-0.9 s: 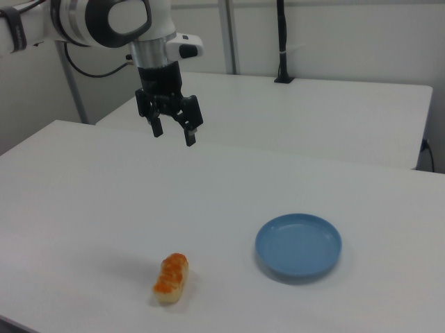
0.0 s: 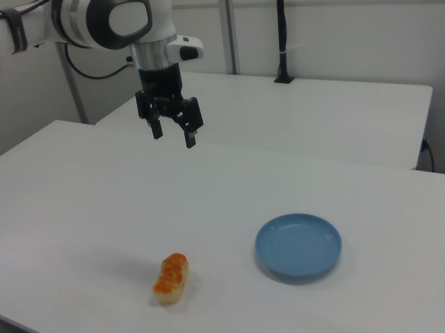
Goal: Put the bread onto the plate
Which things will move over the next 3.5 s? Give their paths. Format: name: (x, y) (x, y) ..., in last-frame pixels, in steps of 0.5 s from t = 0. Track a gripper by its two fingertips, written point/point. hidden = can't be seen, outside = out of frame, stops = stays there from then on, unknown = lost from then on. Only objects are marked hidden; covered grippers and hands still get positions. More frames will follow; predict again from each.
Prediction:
golden bread roll: (171, 278) (171, 278) (171, 278) (184, 266) (206, 245) (228, 224) (263, 233) (295, 247)
gripper: (190, 146)/(160, 139) (186, 184)/(152, 177) (184, 243)/(149, 242) (184, 266)/(153, 267) (178, 272)/(164, 273) (221, 217)/(211, 217) (292, 235)/(283, 233) (308, 226)/(283, 220)

